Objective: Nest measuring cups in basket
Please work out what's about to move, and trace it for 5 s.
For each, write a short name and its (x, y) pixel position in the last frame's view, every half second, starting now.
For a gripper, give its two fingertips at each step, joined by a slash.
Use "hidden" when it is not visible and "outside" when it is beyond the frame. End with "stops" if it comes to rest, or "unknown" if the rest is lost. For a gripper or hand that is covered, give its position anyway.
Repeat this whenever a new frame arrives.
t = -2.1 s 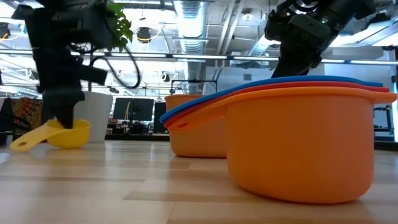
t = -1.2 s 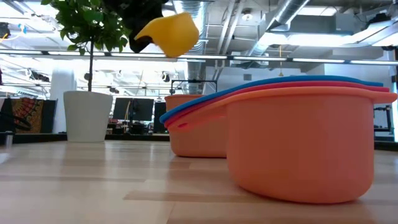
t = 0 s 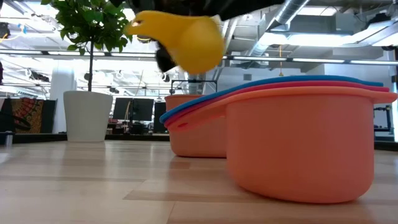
yellow measuring cup: (183, 40) (163, 26) (181, 48) (207, 54) (229, 43) (237, 36) (238, 35) (236, 40) (245, 44) (257, 57) (265, 56)
robot's left gripper: (203, 65)/(203, 65) (196, 54)/(196, 53) (200, 64)/(200, 64) (209, 63)/(209, 63) (224, 44)/(224, 43) (223, 41)/(223, 40) (221, 37)/(221, 37) (219, 52)/(220, 52) (218, 60)/(224, 57) (218, 47)/(223, 49) (230, 31)/(232, 35)
robot's right gripper: (224, 18)/(208, 16) (232, 14)/(217, 14) (256, 39)/(247, 40) (267, 28)/(267, 30) (271, 35)/(271, 46) (256, 23)/(260, 41) (252, 33)/(255, 41) (253, 36)/(253, 36) (275, 36)/(275, 36) (294, 43)/(294, 43) (309, 37)/(309, 37)

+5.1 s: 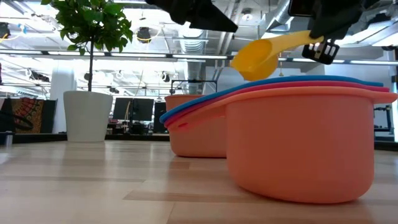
yellow measuring cup: (267, 55) (270, 45) (271, 50) (272, 48) (262, 45) (244, 51) (237, 42) (238, 31) (235, 32) (240, 31) (254, 30)
robot's left gripper: (234, 28)/(236, 31) (247, 45)/(248, 51) (245, 47)/(245, 48) (250, 42)/(251, 44) (249, 44)/(249, 44) (229, 49)/(229, 49) (216, 44)/(216, 44) (222, 36)/(222, 36) (221, 36)/(221, 36) (228, 40)/(229, 40) (231, 33)/(236, 32)
robot's right gripper: (311, 35)/(311, 35) (319, 17)/(318, 18) (320, 21)/(319, 23) (320, 20)/(320, 21) (310, 19)/(309, 21) (285, 34)/(284, 41) (279, 20)/(282, 27) (259, 0)/(261, 12) (251, 1)/(253, 12) (249, 7)/(249, 8) (255, 1)/(255, 1)

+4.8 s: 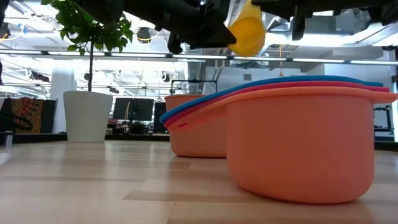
yellow measuring cup: (248, 29) (265, 31) (272, 19) (316, 22) (312, 40) (305, 48) (294, 50) (283, 52) (281, 52) (278, 53) (261, 59)
orange measuring cup: (291, 141) (291, 141) (291, 141) (291, 141) (300, 142) (303, 142) (302, 142) (302, 142) (302, 142) (299, 140) (287, 130)
red measuring cup: (289, 132) (289, 132) (289, 132) (289, 132) (297, 132) (301, 132) (300, 132) (299, 132) (299, 132) (296, 130) (283, 122)
blue measuring cup: (286, 123) (286, 123) (286, 123) (286, 123) (295, 123) (298, 123) (297, 123) (297, 123) (297, 123) (294, 121) (280, 113)
robot's left gripper: (231, 41)/(235, 40) (208, 8)/(213, 7) outside outside outside outside outside outside outside stops
robot's right gripper: (252, 3)/(252, 3) (255, 3)/(255, 4) outside outside outside outside outside/(229, 19) outside/(207, 2) (199, 40)/(198, 48) outside outside

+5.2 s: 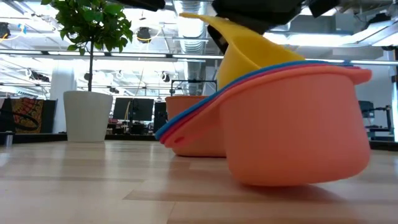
yellow measuring cup: (254, 61) (264, 55) (275, 55) (275, 55) (277, 54) (286, 47) (312, 16) (325, 25) (310, 28) (301, 49) (304, 103)
orange measuring cup: (282, 126) (285, 133) (289, 141) (289, 141) (293, 141) (306, 142) stops
red measuring cup: (278, 118) (282, 124) (287, 132) (287, 132) (290, 132) (305, 132) stops
blue measuring cup: (274, 110) (279, 116) (284, 123) (284, 123) (288, 123) (303, 123) stops
robot's left gripper: outside (172, 6)/(176, 4) (172, 6)/(176, 4) (173, 6)/(177, 4) (173, 6)/(176, 6) (177, 14)/(180, 15) (177, 15)/(180, 15) (173, 23)/(176, 23) (167, 32)/(170, 34) (165, 35)/(168, 36) (162, 39)/(165, 40)
robot's right gripper: outside/(219, 4) outside outside (322, 8)/(289, 28) (281, 53)/(268, 60) (280, 53)/(279, 54) (284, 19)/(282, 21) (303, 30)/(301, 33) (300, 36)/(298, 39) (289, 42)/(283, 50) (292, 45)/(280, 61)

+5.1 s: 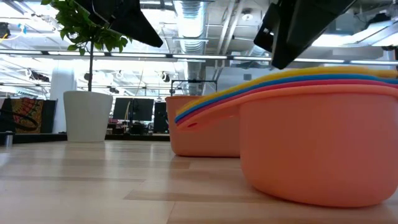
robot's left gripper: (162, 38)/(165, 40) (165, 40)/(168, 41) (177, 82)/(180, 84) (200, 97)/(201, 97) (203, 125)/(205, 125) (196, 135)/(197, 136) (191, 135)/(191, 135) (209, 120)/(210, 120) (208, 137)/(211, 137) (211, 129)/(215, 129) (212, 129)/(216, 130)
robot's right gripper: (295, 44)/(279, 64) (284, 5)/(272, 22) (245, 56)/(245, 60) (226, 74)/(228, 78) (227, 83)/(230, 87) (229, 86)/(231, 90) (229, 86)/(231, 90) (229, 83)/(231, 88) (229, 81)/(231, 86) (242, 102)/(247, 105) (234, 127)/(244, 135)

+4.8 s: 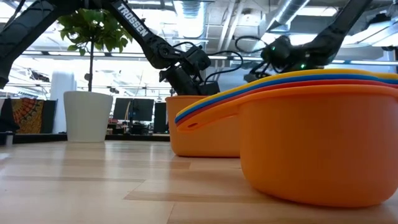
yellow measuring cup: (305, 116) (305, 116) (305, 116) (305, 116) (305, 116) (305, 116) (305, 116) (316, 116) (327, 116) stops
green measuring cup: hidden hidden hidden hidden (264, 58) (284, 26) (309, 37) (318, 68) (327, 100) (328, 106) (328, 106)
orange measuring cup: (309, 142) (309, 142) (309, 142) (309, 142) (309, 142) (309, 142) (309, 142) (320, 142) (332, 143) stops
red measuring cup: (307, 132) (307, 132) (307, 132) (307, 132) (307, 132) (307, 132) (307, 132) (319, 132) (330, 132) stops
blue measuring cup: (305, 123) (305, 123) (305, 123) (305, 123) (305, 123) (305, 123) (305, 123) (317, 123) (329, 124) stops
robot's left gripper: (212, 129)/(216, 130) (210, 130)/(214, 131) (200, 128)/(203, 129) (182, 89)/(185, 91) (160, 69)/(162, 68) (147, 58)/(150, 55) (142, 54)/(145, 52) (141, 56)/(144, 54) (139, 59)/(142, 57) (133, 66)/(137, 65) (137, 69)/(142, 68)
robot's right gripper: (240, 117)/(247, 123) (226, 134)/(236, 142) (236, 133)/(236, 134) (257, 97)/(257, 97) (269, 66)/(269, 67) (288, 45)/(287, 46) (307, 60)/(305, 63) (315, 74)/(311, 81) (324, 76)/(308, 88) outside outside

